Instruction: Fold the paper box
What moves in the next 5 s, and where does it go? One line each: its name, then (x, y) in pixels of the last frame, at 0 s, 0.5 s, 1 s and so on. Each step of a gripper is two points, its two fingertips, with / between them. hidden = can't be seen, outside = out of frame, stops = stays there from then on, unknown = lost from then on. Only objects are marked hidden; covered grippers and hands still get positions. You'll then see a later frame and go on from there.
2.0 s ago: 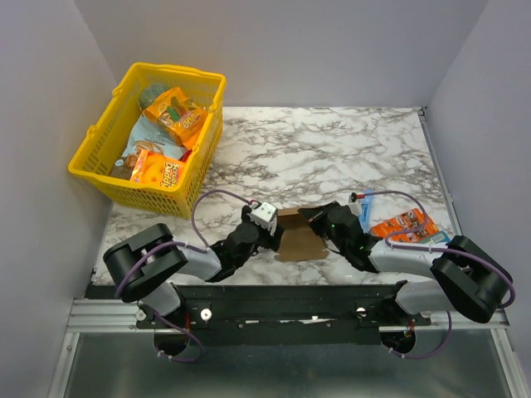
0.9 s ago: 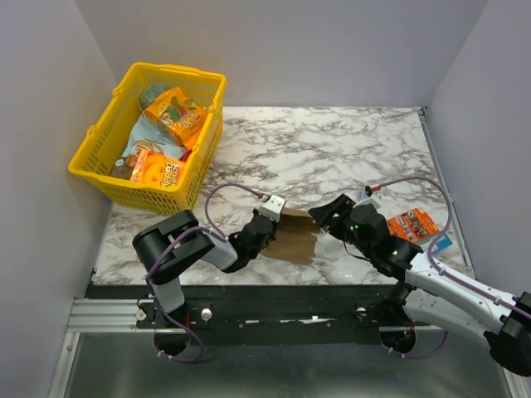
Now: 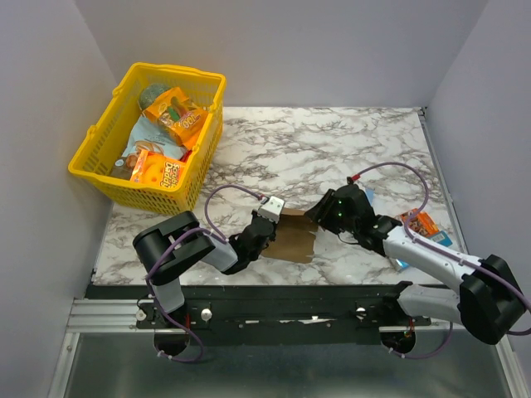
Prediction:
brown cardboard box: (292, 235) (292, 233) (293, 231) (295, 227) (294, 225) stops
robot's right gripper: (306, 213)/(316, 219) (304, 209)/(310, 215) (304, 209)/(305, 210) (308, 207)/(312, 212) (309, 223)/(317, 228) (310, 219)/(320, 224) (314, 221)/(319, 223) (307, 219)/(310, 219) (301, 218)/(305, 219) (297, 214)/(311, 215) (331, 207)/(338, 209)

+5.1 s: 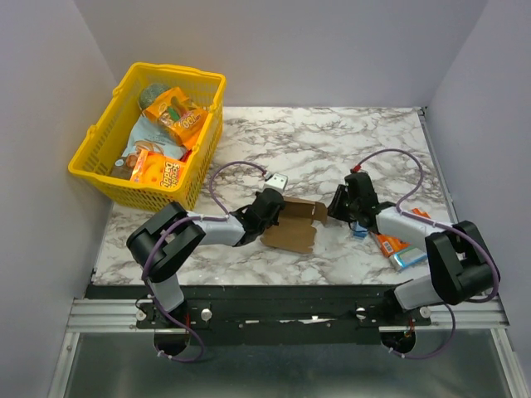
robot's right gripper: (326, 211)/(333, 213) (313, 216)/(319, 217) (309, 215)/(315, 214) (305, 216)/(311, 215) (301, 215)/(308, 213) (305, 207)/(314, 206) (309, 203)/(315, 202) (314, 198)/(315, 198) (316, 198)/(316, 198) (314, 202)/(314, 202) (313, 203)/(313, 203)

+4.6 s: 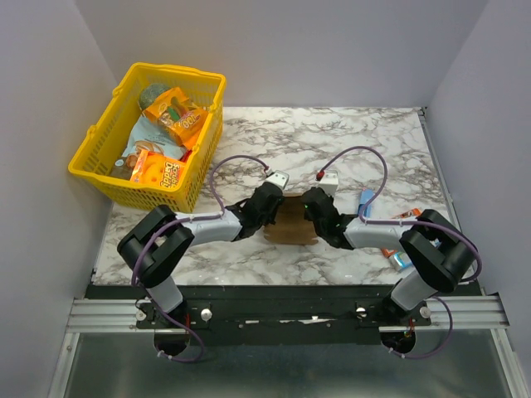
brown cardboard box: (291, 218) (285, 220) (280, 222) (279, 225) (280, 231) stops
robot's left gripper: (269, 207)/(269, 207) (268, 206)/(268, 206) (263, 206)/(263, 206) (267, 209)/(267, 209) (270, 215)/(270, 215) (270, 216)/(270, 216) (269, 218)/(269, 218) (265, 213)/(271, 217) (258, 193)/(278, 202) (237, 161)/(262, 166) (228, 205)/(250, 208)
robot's right gripper: (313, 202)/(313, 202) (312, 203)/(312, 203) (299, 213)/(315, 212) (296, 207)/(314, 203) (299, 214)/(315, 206) (301, 217)/(313, 211) (302, 220)/(305, 218) (302, 226)/(302, 226) (294, 235)/(303, 233) (287, 226)/(301, 222) (284, 222)/(290, 220)

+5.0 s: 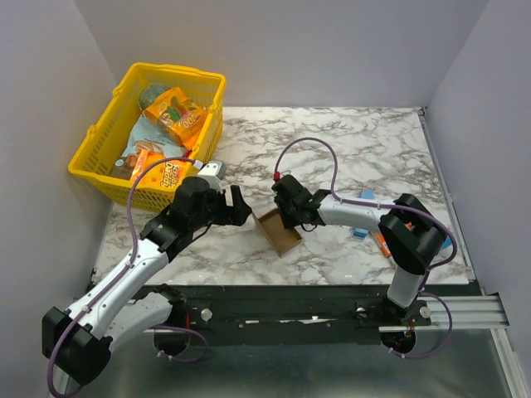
brown cardboard box: (277, 231) (291, 226) (290, 228) (294, 232) stops
robot's left gripper: (228, 206)/(250, 209) (240, 203)/(261, 208) (269, 212)/(285, 221) (278, 224)/(279, 225) (283, 218)/(284, 218) (277, 189)/(290, 213) (259, 209)/(278, 227) (263, 220)/(276, 231) (269, 226)/(271, 228) (271, 225)/(271, 225) (272, 223)/(272, 223)
robot's right gripper: (285, 222)/(290, 220) (305, 226)/(307, 226) (300, 216)/(319, 220) (324, 201)/(344, 205) (323, 211)/(343, 211) (314, 210)/(333, 205) (311, 213)/(331, 207) (307, 216)/(321, 208) (307, 215)/(315, 209) (309, 213)/(310, 212) (309, 214)/(309, 213)

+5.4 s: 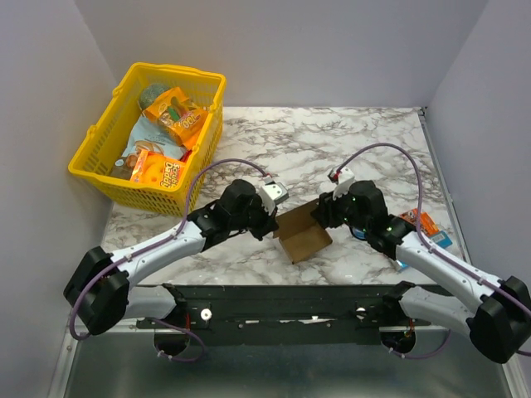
brown cardboard box: (302, 231) (303, 235) (301, 233) (298, 225) (295, 218) (294, 214) (293, 213) (293, 213) (292, 211) (292, 209) (293, 206)
robot's left gripper: (279, 226)/(279, 226) (279, 228)/(279, 228) (279, 231)/(279, 231) (277, 228)/(280, 233) (258, 203)/(276, 218) (257, 195)/(272, 207) (266, 189)/(277, 199) (268, 189)/(277, 198) (272, 188)/(279, 195) (276, 188)/(277, 188) (279, 188)/(279, 188)
robot's right gripper: (311, 213)/(321, 207) (319, 212)/(325, 208) (318, 216)/(321, 214) (320, 213)/(320, 213) (321, 212)/(321, 212) (319, 208)/(319, 208) stops

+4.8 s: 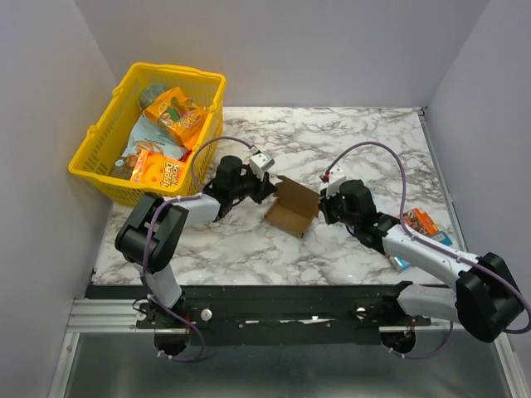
brown cardboard box: (293, 207) (294, 205) (298, 205) (302, 206) (299, 210) (295, 219) (291, 216) stops
robot's left gripper: (277, 188)/(277, 188) (280, 188)/(280, 188) (284, 193)/(284, 193) (285, 198)/(285, 198) (284, 204)/(284, 204) (285, 217)/(285, 217) (269, 214)/(280, 223) (250, 207)/(269, 216) (257, 198)/(273, 205) (262, 200)/(269, 205) (268, 201)/(268, 201)
robot's right gripper: (318, 205)/(318, 205) (319, 204)/(319, 204) (322, 202)/(322, 202) (321, 195)/(321, 195) (320, 202)/(320, 202) (315, 218)/(315, 218) (320, 226)/(320, 226) (312, 216)/(325, 215) (314, 204)/(327, 199) (309, 200)/(316, 196) (310, 200)/(311, 199)

